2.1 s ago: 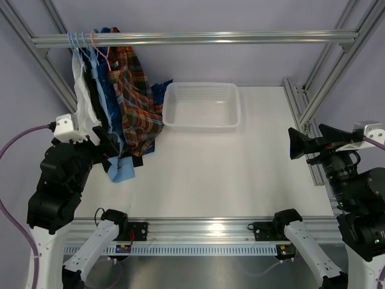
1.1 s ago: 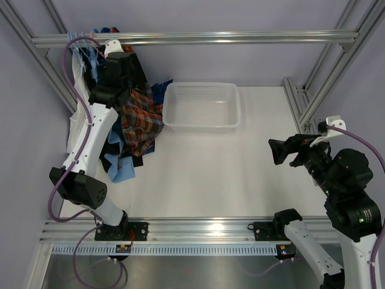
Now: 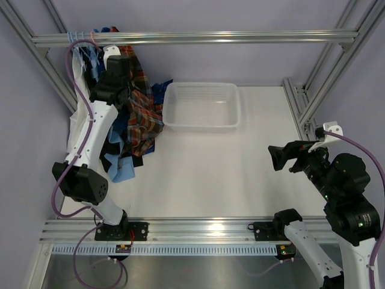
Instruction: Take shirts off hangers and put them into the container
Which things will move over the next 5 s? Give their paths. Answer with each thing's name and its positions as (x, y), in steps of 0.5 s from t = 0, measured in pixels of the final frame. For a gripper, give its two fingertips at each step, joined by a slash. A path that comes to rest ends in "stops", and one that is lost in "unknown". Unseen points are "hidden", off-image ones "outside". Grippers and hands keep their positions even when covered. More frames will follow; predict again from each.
red plaid shirt: (136, 102) (134, 102) (122, 115) (114, 123) (150, 151) (176, 178) (179, 181) (181, 182) (183, 180) stops
pink hanger: (110, 71) (106, 62) (83, 78) (68, 93) (145, 120) (211, 144) (226, 150) (231, 149) (237, 151) (241, 152) (243, 153)
dark blue checked shirt: (123, 99) (123, 99) (124, 101) (125, 105) (126, 111) stops
robot's left gripper: (119, 86)/(123, 85) (110, 76)/(110, 76) (98, 109)/(99, 109) (60, 113)/(61, 114) (153, 131)/(153, 131) (203, 164)/(203, 164) (211, 158)/(211, 159) (218, 160)/(218, 161) (215, 142)/(228, 160) (226, 138)/(238, 154) (231, 151)/(231, 151)
robot's right gripper: (270, 146)/(294, 141) (269, 149)/(293, 143) (267, 149)/(291, 143) (256, 135)/(277, 129) (258, 137)/(279, 128) (246, 140)/(264, 133) (235, 142)/(247, 132) (229, 132)/(233, 129) (236, 135)/(236, 135) (240, 135)/(240, 135) (240, 137)/(240, 137)

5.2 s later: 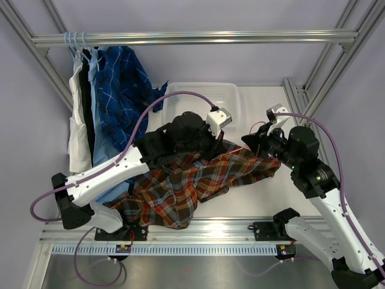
red plaid shirt: (186, 181) (191, 179) (195, 176) (198, 177) (199, 179) (199, 179) (199, 179) (198, 179) stops
pink hanger: (244, 154) (251, 148) (251, 146) (250, 153) (249, 157) (246, 155) (245, 155) (243, 156) (240, 157) (235, 157) (231, 157)
robot's left gripper: (226, 149)/(226, 149) (190, 163)/(191, 164) (199, 167)/(199, 167) (172, 133)/(172, 133) (171, 137)/(186, 140) (193, 140)/(210, 149) (200, 144)/(207, 148) (194, 137)/(194, 137) (189, 145)/(189, 145) (167, 145)/(186, 156) (143, 128)/(165, 142)
robot's right gripper: (244, 136)/(244, 136) (256, 131)/(257, 131) (254, 127)/(255, 127) (264, 138)/(264, 138) (263, 140)/(263, 139) (256, 139)/(257, 139) (254, 139)/(254, 139) (257, 142)/(257, 142) (258, 144)/(258, 144) (253, 140)/(253, 140) (243, 140)/(243, 140)

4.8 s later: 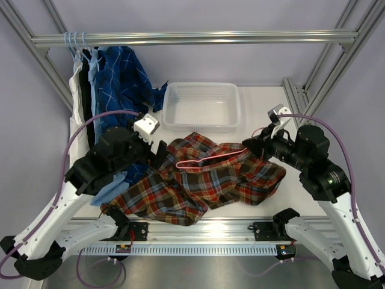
pink hanger: (232, 157) (229, 156) (221, 152) (214, 148) (199, 137) (154, 95) (129, 73) (128, 77) (124, 77) (127, 76) (128, 76)
robot's left gripper: (148, 137)/(168, 151) (172, 132)/(187, 149) (198, 154)/(203, 163) (196, 161)/(196, 161) (179, 154)/(180, 154) (135, 111)/(135, 111) (126, 90)/(126, 90) (129, 102)/(130, 102) (113, 107)/(137, 106) (157, 145)/(179, 154) (160, 154)/(182, 160)
robot's right gripper: (244, 141)/(244, 140) (238, 138)/(238, 138) (233, 136)/(234, 136) (231, 145)/(243, 135) (244, 158)/(263, 155) (240, 157)/(259, 157) (242, 157)/(260, 155) (241, 160)/(260, 157) (242, 162)/(261, 159) (241, 158)/(261, 161) (236, 163)/(244, 165)

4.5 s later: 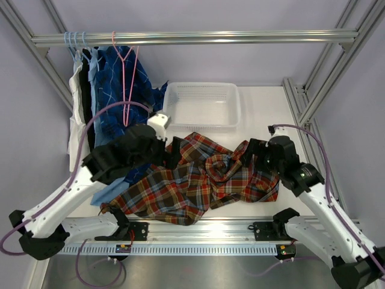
red plaid shirt: (194, 181) (195, 180) (197, 163) (197, 153) (195, 158) (193, 162) (192, 163) (192, 163) (194, 158) (198, 140) (200, 128)
robot's left gripper: (159, 148)/(181, 156) (160, 154)/(181, 160) (152, 152)/(174, 156) (148, 151)/(169, 153) (146, 150)/(168, 153) (147, 151)/(168, 153) (147, 151)/(168, 153) (147, 151)/(168, 154) (148, 151)/(168, 154) (147, 151)/(168, 154) (144, 150)/(166, 153)
robot's right gripper: (241, 158)/(260, 161) (237, 164)/(242, 165) (235, 96)/(235, 96) (205, 70)/(206, 69) (207, 88)/(208, 88) (200, 100)/(213, 98) (211, 112)/(230, 109) (213, 159)/(231, 159) (215, 161)/(215, 161) (213, 96)/(213, 96) (202, 95)/(202, 95)

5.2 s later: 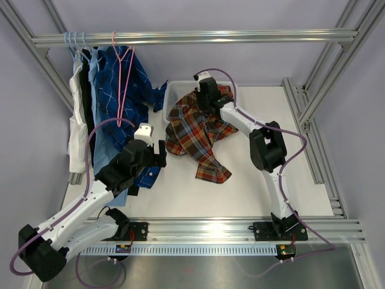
red plaid shirt: (201, 128) (203, 127) (203, 127) (202, 125) (202, 122) (203, 115) (202, 117) (202, 117) (202, 117) (202, 117) (200, 115)
robot's right gripper: (201, 103)/(203, 102) (204, 105)/(223, 102) (202, 159)/(219, 156) (190, 146)/(204, 145) (202, 134)/(202, 134) (201, 89)/(201, 89) (199, 111)/(204, 110) (203, 103)/(222, 103) (209, 139)/(226, 141) (205, 136)/(215, 139) (211, 127)/(211, 127)

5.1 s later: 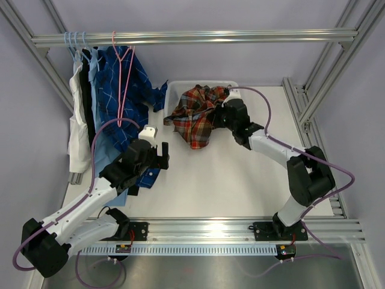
red plaid shirt: (199, 114) (196, 99) (200, 106) stops
light blue hanger: (99, 72) (99, 72) (99, 72) (99, 72) (99, 72) (99, 72) (99, 72) (100, 72) (101, 71) (97, 67) (89, 63)
robot's left gripper: (148, 153)/(168, 156) (146, 153)/(167, 155) (146, 153)/(167, 155) (146, 153)/(167, 156) (124, 110)/(150, 108) (100, 104)/(124, 98) (93, 99)/(112, 93) (97, 98)/(111, 94) (105, 97)/(115, 94) (106, 88)/(107, 88) (96, 96)/(97, 96)
robot's right gripper: (209, 117)/(209, 117) (195, 83)/(195, 83) (201, 117)/(202, 117) (201, 107)/(216, 108) (221, 128)/(240, 125) (234, 155)/(252, 149) (236, 164)/(254, 157) stops

